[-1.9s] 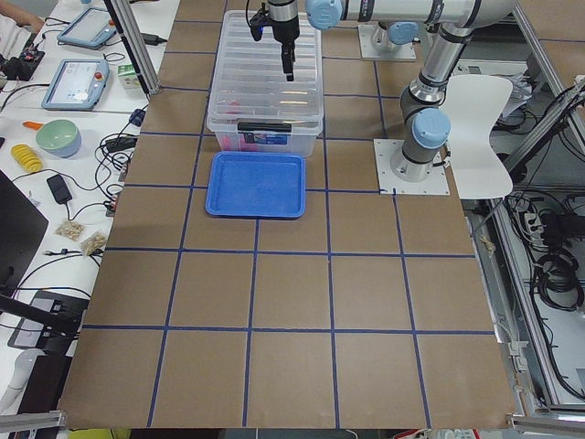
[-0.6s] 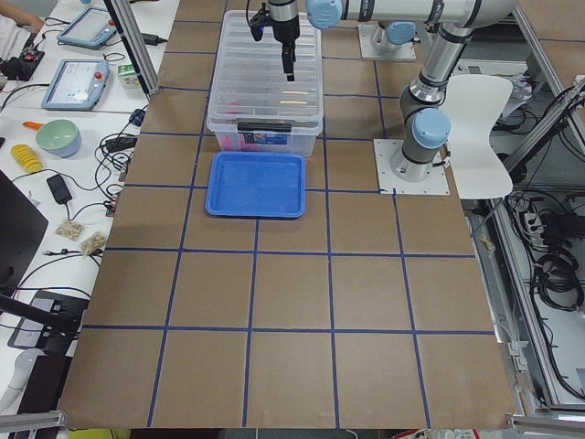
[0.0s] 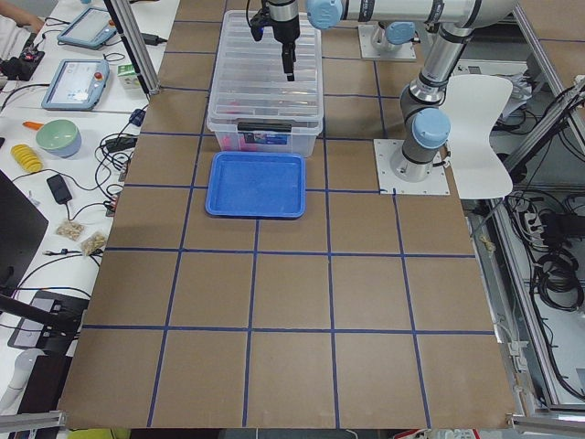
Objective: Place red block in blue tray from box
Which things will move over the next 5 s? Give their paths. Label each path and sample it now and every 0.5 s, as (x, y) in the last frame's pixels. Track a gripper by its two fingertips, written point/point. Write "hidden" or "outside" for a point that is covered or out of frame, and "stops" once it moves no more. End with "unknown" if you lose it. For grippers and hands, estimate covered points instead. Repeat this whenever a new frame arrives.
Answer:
clear plastic box lid: (267, 67) (268, 63) (268, 56) (269, 45) (270, 35) (271, 27) stops
robot's left gripper: (292, 82)/(293, 64) (292, 82)/(294, 64) (292, 82)/(294, 64) (292, 82)/(294, 64) (292, 82)/(294, 64) (292, 81)/(294, 64) (289, 82)/(290, 64) (280, 91)/(280, 74) (274, 108)/(274, 92) (271, 119)/(271, 104) (271, 128)/(271, 113)
robot's right gripper: (267, 21)/(267, 9) (266, 19)/(266, 7) (266, 13)/(266, 1) (268, 4)/outside outside outside outside outside outside outside outside

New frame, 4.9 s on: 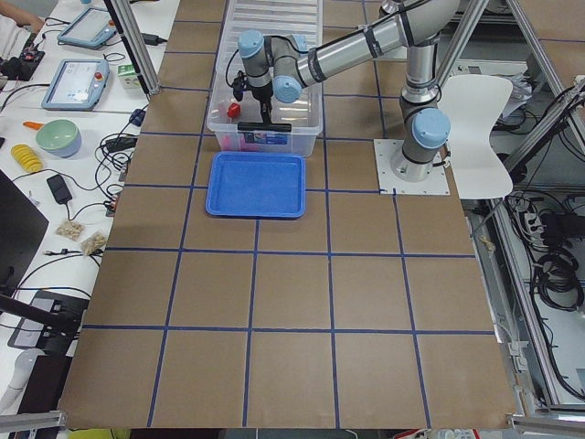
red block: hidden hidden hidden hidden hidden hidden (250, 119) (249, 147) (249, 172) (250, 178) (251, 183)
robot's left gripper: (271, 126)/(271, 110) (271, 134)/(271, 119) (270, 139)/(270, 124) (269, 136)/(269, 129) (262, 125)/(262, 118) (257, 102)/(257, 95) (252, 121)/(253, 113) (252, 160)/(253, 152) (252, 181)/(253, 173) (254, 188)/(255, 180) (255, 190)/(256, 182)

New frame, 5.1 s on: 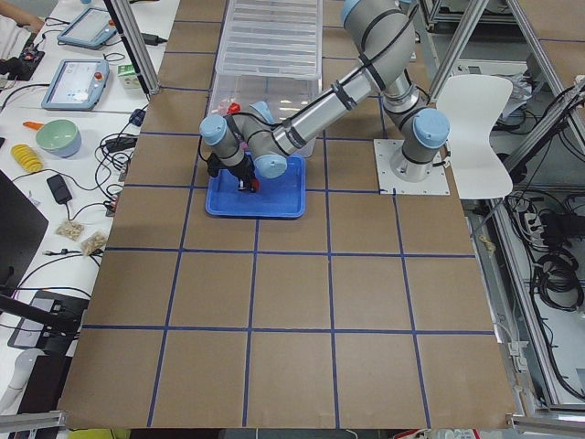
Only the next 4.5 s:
clear plastic box lid: (271, 24) (270, 34) (269, 44) (268, 52) (268, 60) (267, 67) stops
robot's left gripper: (255, 191)/(256, 183) (253, 194)/(255, 177) (246, 184)/(250, 162) (246, 154)/(250, 132) (259, 108)/(260, 87) (277, 84)/(274, 65) (287, 83)/(285, 64) stops
robot's right gripper: outside outside outside (273, 7)/outside (272, 12)/(272, 1) (271, 15)/(271, 4) (267, 1)/outside outside outside outside

